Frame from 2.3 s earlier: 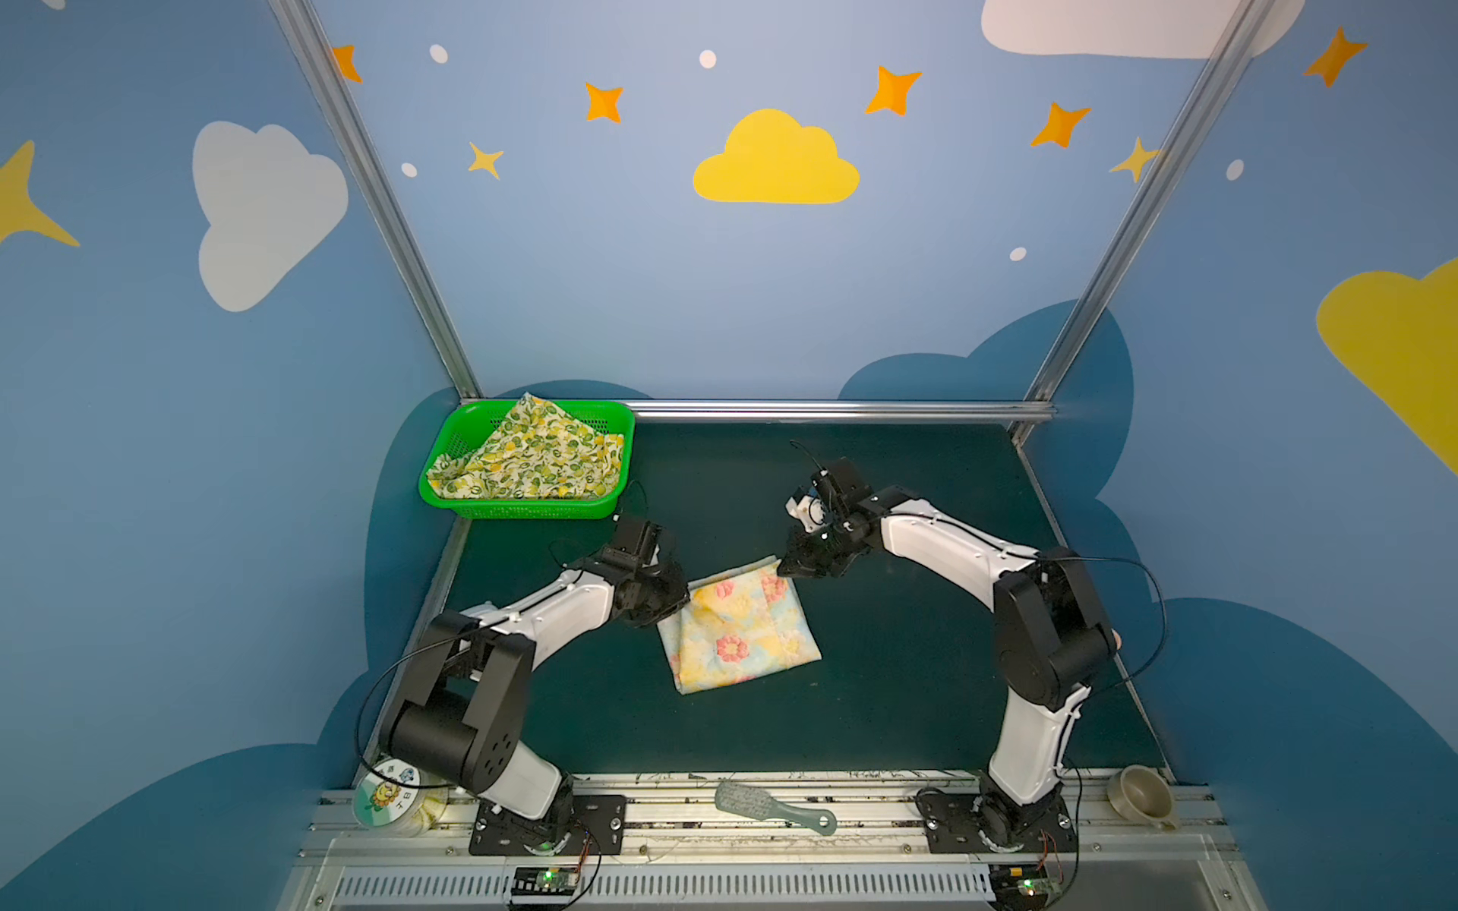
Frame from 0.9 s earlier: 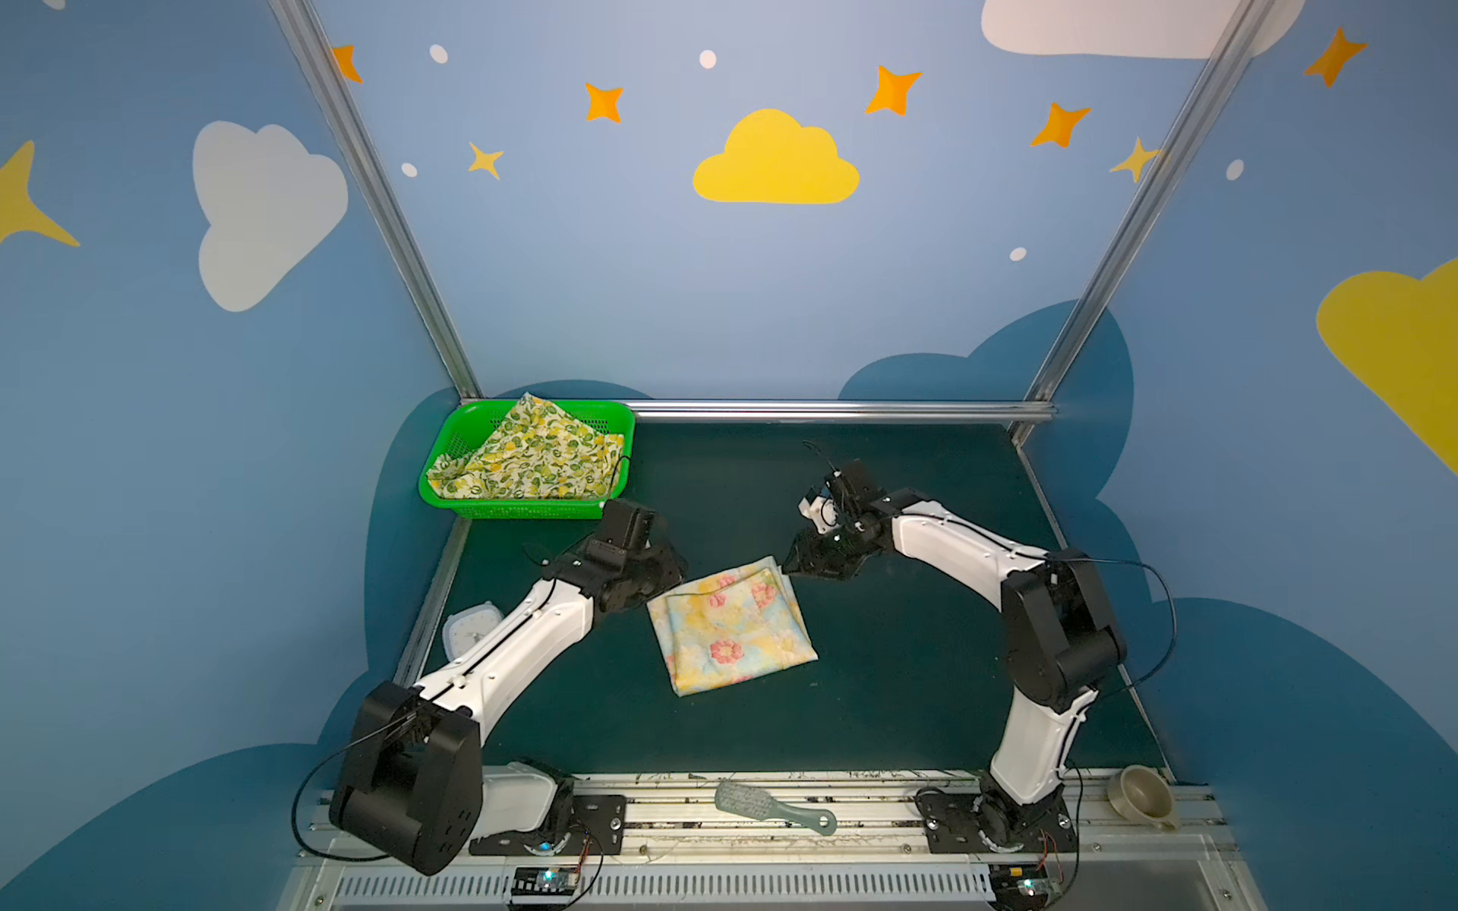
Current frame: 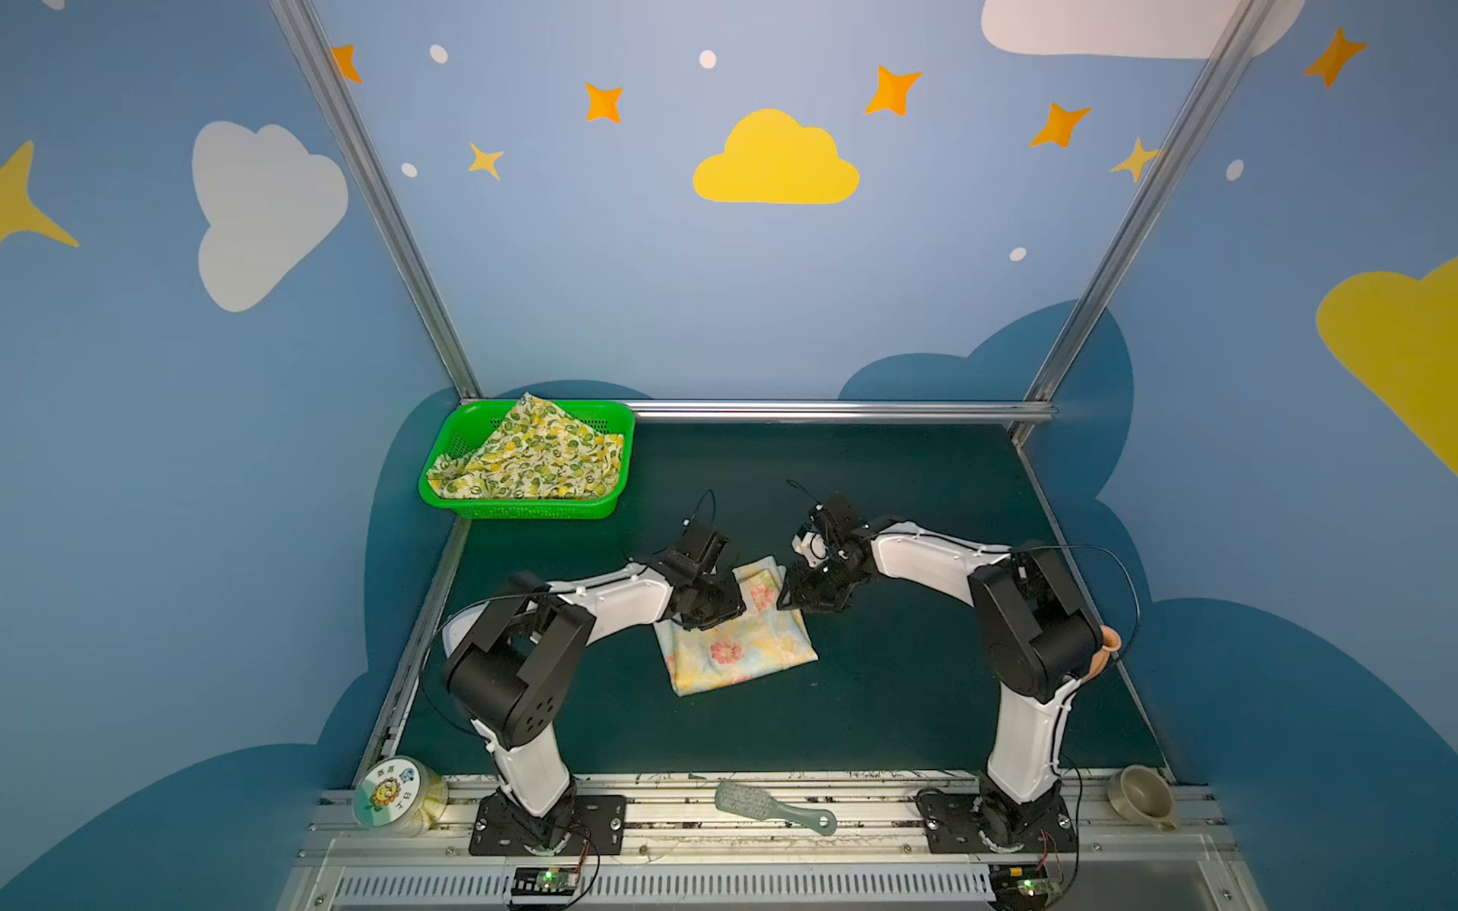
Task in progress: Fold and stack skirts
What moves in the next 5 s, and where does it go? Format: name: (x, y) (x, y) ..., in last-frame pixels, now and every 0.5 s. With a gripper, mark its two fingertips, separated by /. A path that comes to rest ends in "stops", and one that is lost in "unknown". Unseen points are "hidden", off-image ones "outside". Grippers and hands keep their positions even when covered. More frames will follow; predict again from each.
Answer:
pastel floral skirt: (734, 626) (734, 626) (734, 626) (807, 581) (882, 539) (925, 519) stops
robot's left gripper: (729, 614)/(744, 608) (734, 609)/(749, 603) (735, 604)/(749, 598) (726, 570)/(740, 562) (728, 580)/(742, 573) (728, 570)/(742, 562) (692, 553)/(713, 539) (554, 448)/(578, 419) (529, 472)/(557, 449) (523, 483)/(552, 462) (546, 474)/(547, 474)
robot's right gripper: (778, 608)/(802, 611) (775, 606)/(792, 608) (781, 608)/(782, 608) (848, 563)/(848, 563) (932, 525)/(932, 526) (971, 509)/(972, 509) (976, 487)/(989, 496) (943, 454)/(960, 462) (887, 463)/(903, 471) stops

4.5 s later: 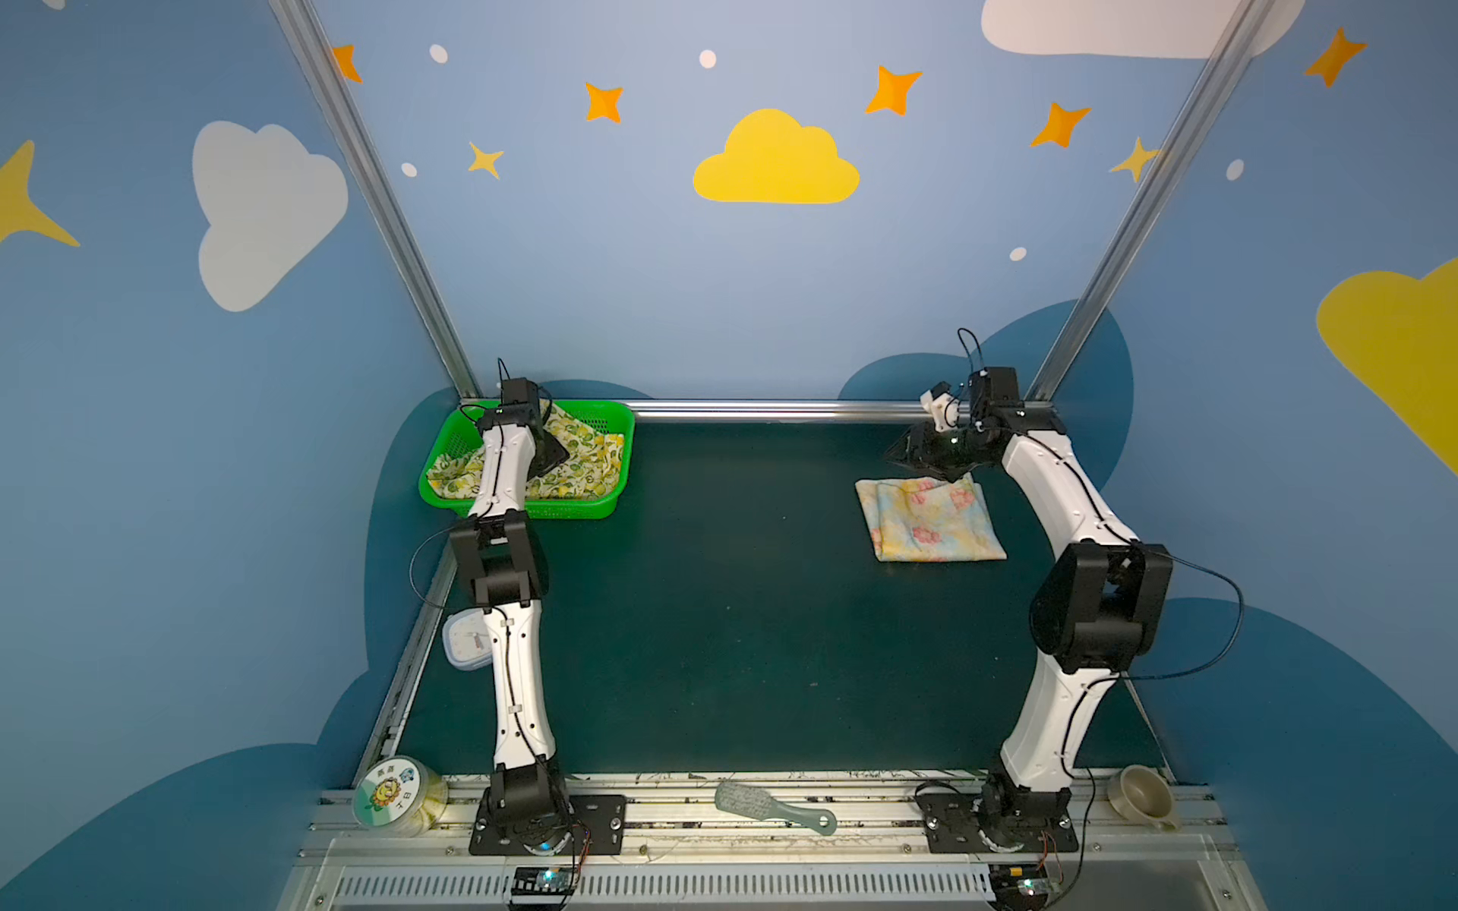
lemon print skirt: (531, 455) (532, 457) (543, 435) (601, 397) (654, 435) (685, 521) (717, 608) (729, 642) (729, 642) (729, 642) (745, 618)
robot's left gripper: (523, 483)/(552, 462) (546, 474)/(547, 474) (530, 383)/(531, 383) (582, 307)/(583, 307) (655, 312)/(656, 312) (720, 496)/(720, 496) (689, 607)/(727, 597) (656, 570)/(694, 543) (707, 541)/(738, 525) (725, 549)/(754, 536) (725, 537)/(725, 536)
robot's right gripper: (884, 455)/(901, 463) (880, 458)/(897, 466) (887, 442)/(904, 449) (902, 460)/(917, 464) (879, 483)/(895, 484) (847, 511)/(847, 511) (811, 551)/(835, 550) (793, 581)/(824, 588) (797, 605)/(827, 612) (798, 607)/(816, 613) (807, 587)/(807, 587)

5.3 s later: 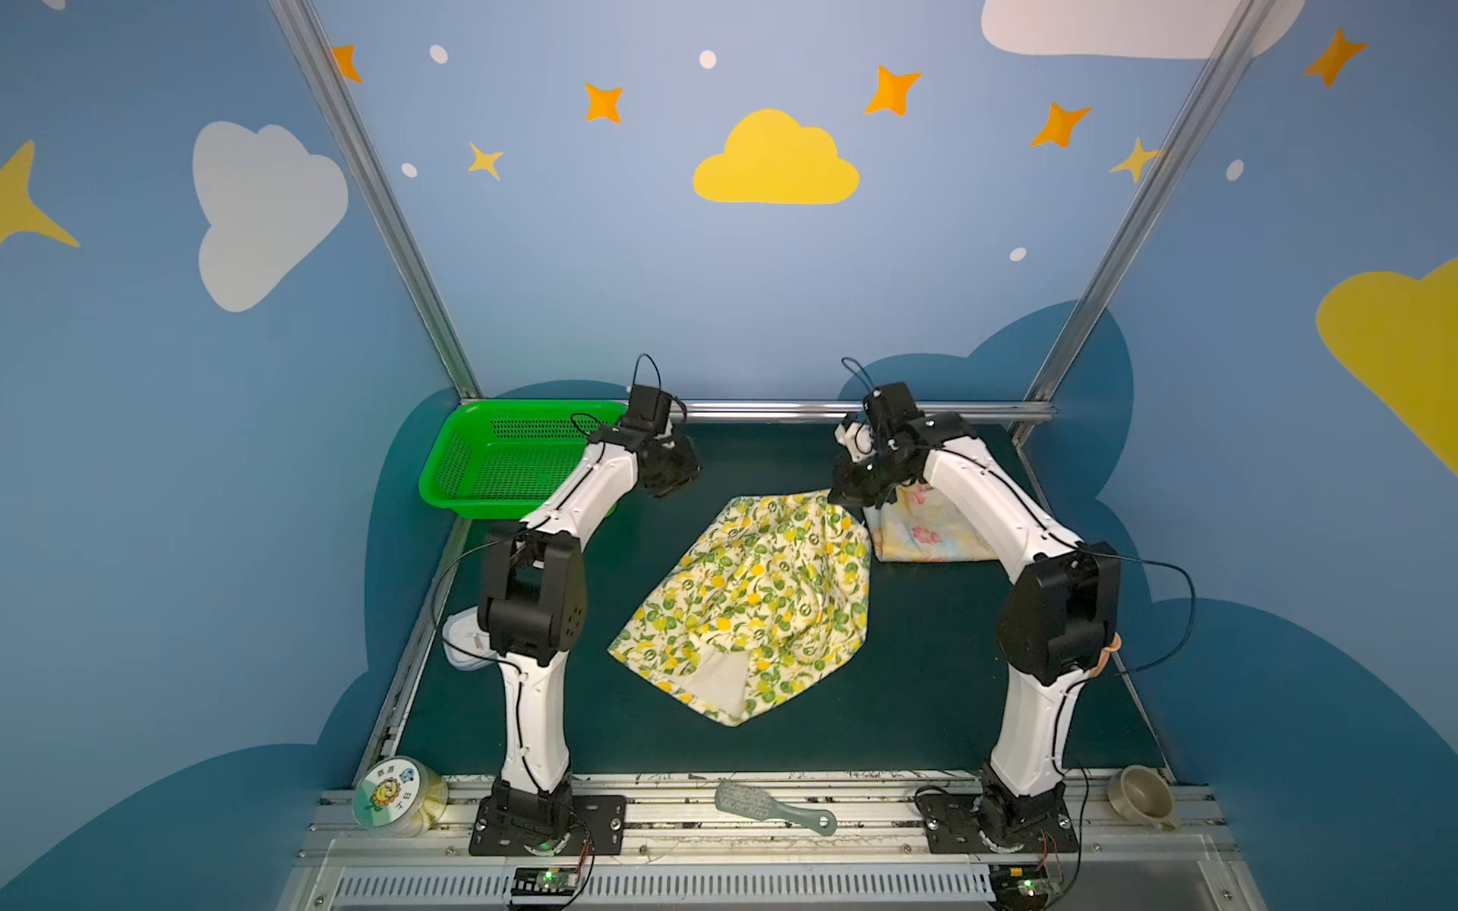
lemon print skirt: (754, 604) (785, 585) (777, 606) (777, 606) (777, 606) (776, 604) (770, 596) (760, 584) stops
robot's left gripper: (697, 475)/(697, 475) (702, 492)/(721, 480) (743, 495)/(770, 481) (777, 498)/(807, 488) (769, 513)/(791, 506) (768, 507)/(768, 507) (743, 473)/(743, 472) (738, 514)/(739, 514) (742, 505)/(742, 504) (742, 508)/(743, 508) (729, 499)/(729, 499)
robot's right gripper: (828, 501)/(829, 501) (824, 550)/(825, 550) (794, 618)/(819, 618) (829, 553)/(856, 562) (827, 541)/(855, 551) (842, 550)/(842, 551) (838, 519)/(863, 528) (807, 502)/(835, 511) (797, 501)/(824, 507) (794, 489)/(817, 492) (814, 498)/(815, 498)

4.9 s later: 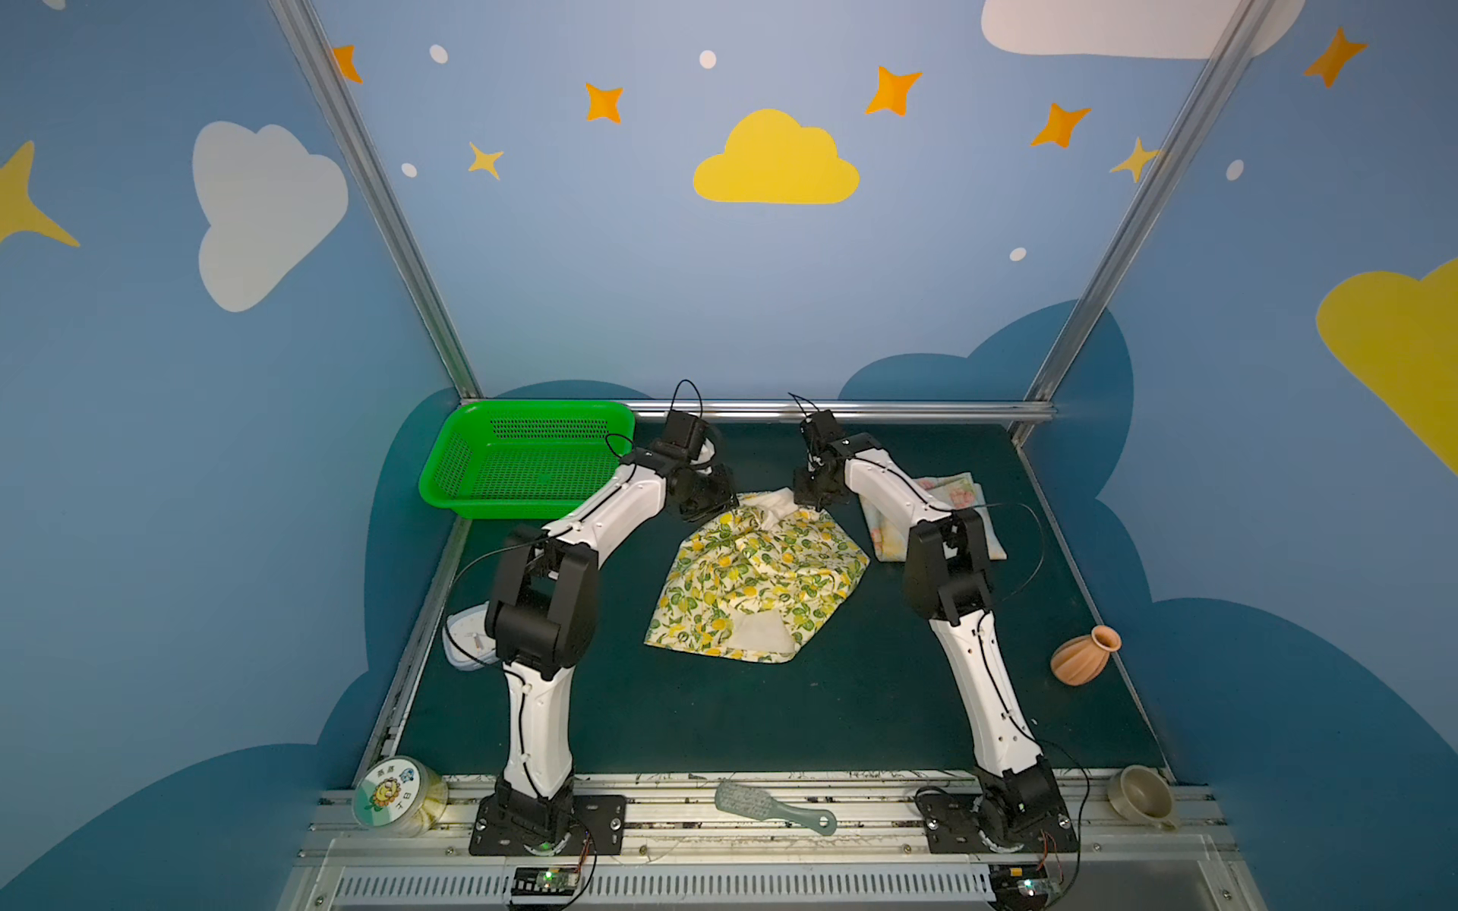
lemon print skirt: (756, 581) (760, 567) (764, 552) (765, 564) (765, 594) (764, 613) (757, 593) (750, 588) stops
robot's left gripper: (735, 503)/(736, 502) (686, 414)/(687, 413) (659, 440)/(659, 439) (651, 594)/(660, 586) (633, 619)/(660, 597) (669, 580)/(694, 562) (662, 622)/(691, 602) (695, 657)/(733, 652) (704, 654)/(733, 660) (700, 652)/(701, 652) (687, 640)/(687, 640)
robot's right gripper: (810, 497)/(811, 498) (846, 406)/(846, 406) (840, 442)/(841, 442) (823, 572)/(829, 574) (835, 600)/(853, 609) (857, 612)/(867, 617) (832, 541)/(842, 546) (857, 543)/(876, 551) (855, 596)/(876, 604) (833, 635)/(863, 633) (831, 629)/(859, 625)

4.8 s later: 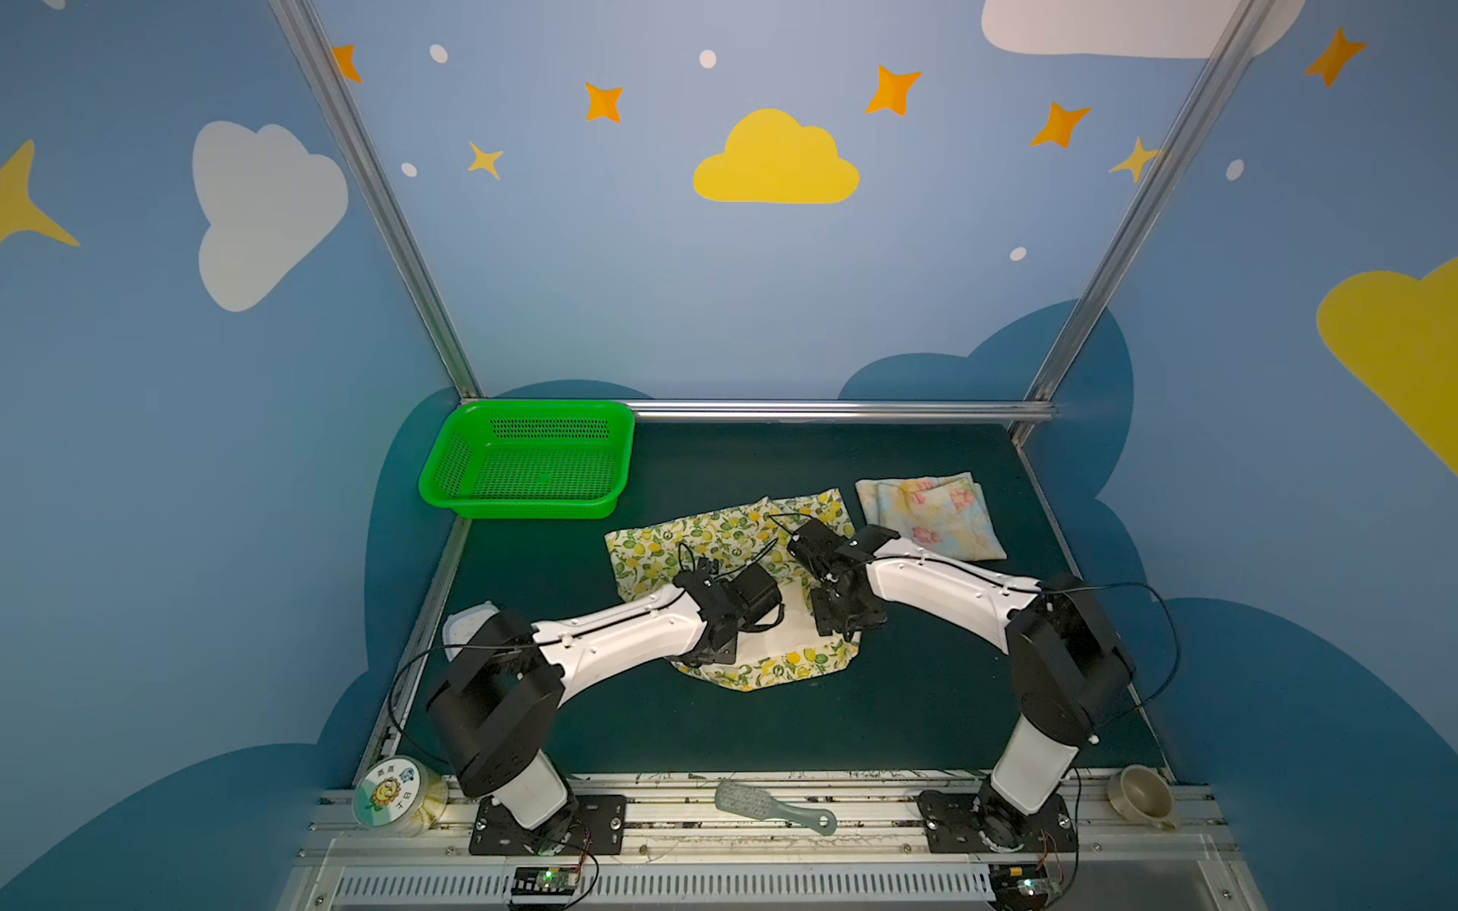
lemon print skirt: (747, 585) (744, 583) (743, 583) (744, 577) (748, 561) (752, 544) (751, 548) (745, 566) (740, 583) (743, 593) (745, 600)
robot's left gripper: (693, 645)/(693, 645) (674, 639)/(674, 639) (668, 636)/(668, 636) (662, 635)/(662, 635) (620, 539)/(620, 538) (615, 508)/(616, 508) (619, 401)/(619, 401) (625, 503)/(625, 503) (631, 663)/(645, 656) (633, 636)/(660, 622) (654, 646)/(678, 639)
robot's right gripper: (829, 627)/(859, 623) (836, 641)/(866, 636) (846, 657)/(866, 654) (857, 646)/(858, 646) (891, 528)/(892, 528) (905, 520)/(905, 520) (892, 405)/(892, 405) (875, 503)/(875, 503) (867, 634)/(872, 635) (848, 609)/(868, 613) (840, 627)/(840, 627)

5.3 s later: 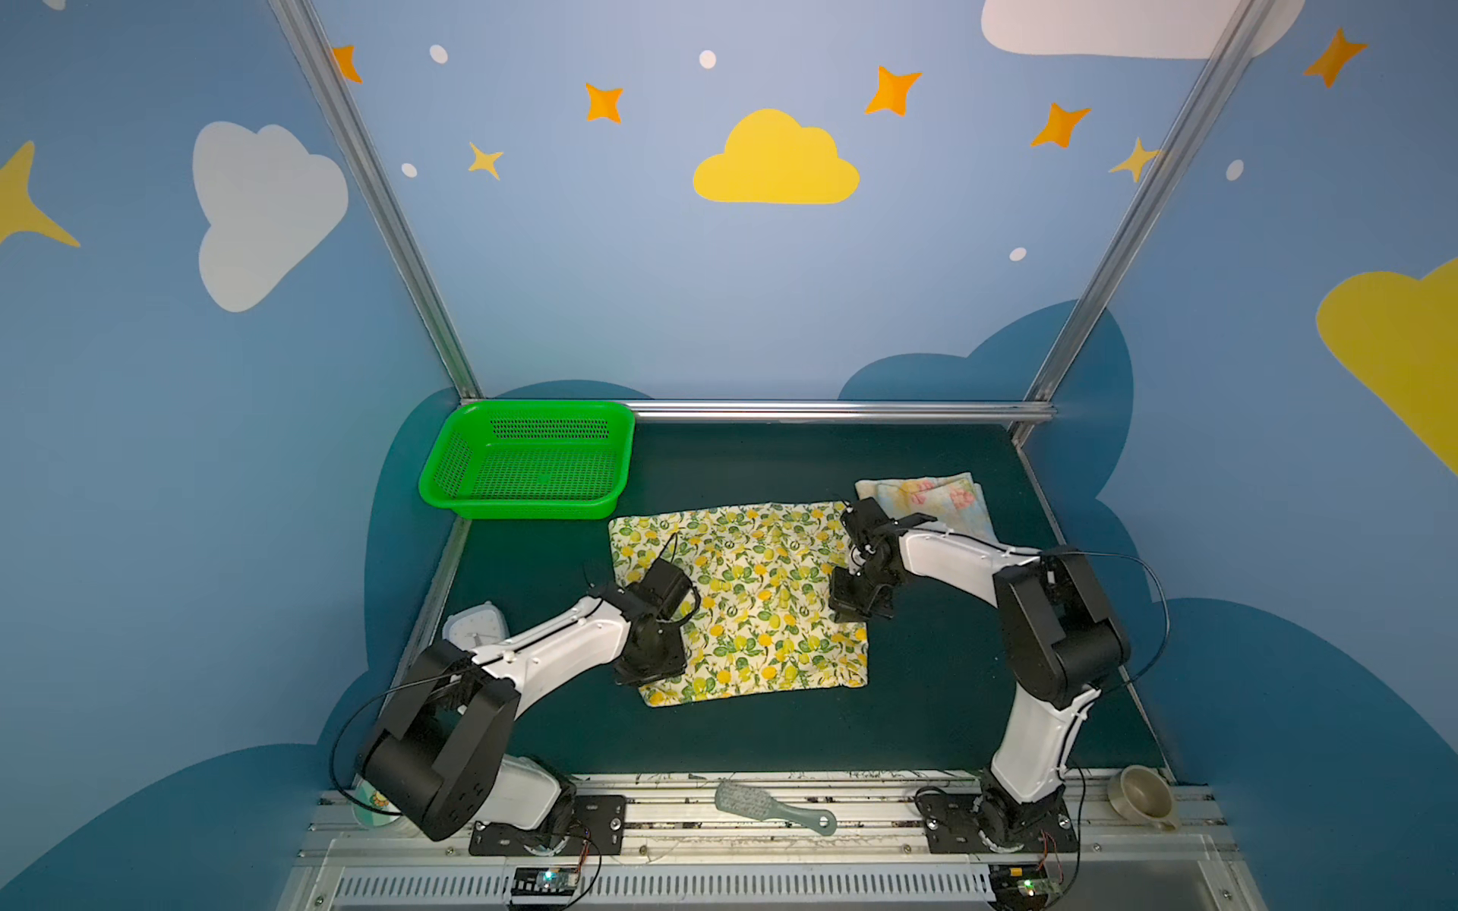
lemon print skirt: (745, 601) (743, 600) (740, 598) (738, 597) (738, 597) (738, 597) (732, 591) (715, 576) (728, 570) stops
robot's left gripper: (652, 678)/(676, 671) (660, 689)/(685, 682) (662, 630)/(687, 621) (656, 622)/(680, 612) (648, 625)/(673, 613) (643, 664)/(668, 651) (650, 661)/(674, 648) (659, 666)/(682, 653) (715, 669)/(742, 657) (601, 647)/(627, 611) (588, 618)/(608, 594)
robot's right gripper: (837, 620)/(838, 620) (831, 559)/(832, 559) (847, 596)/(847, 596) (853, 657)/(853, 657) (849, 622)/(849, 622) (852, 602)/(853, 602) (858, 679)/(859, 679) (842, 626)/(842, 626) (834, 610)/(846, 611) (755, 662)/(778, 649) (731, 656)/(753, 647)

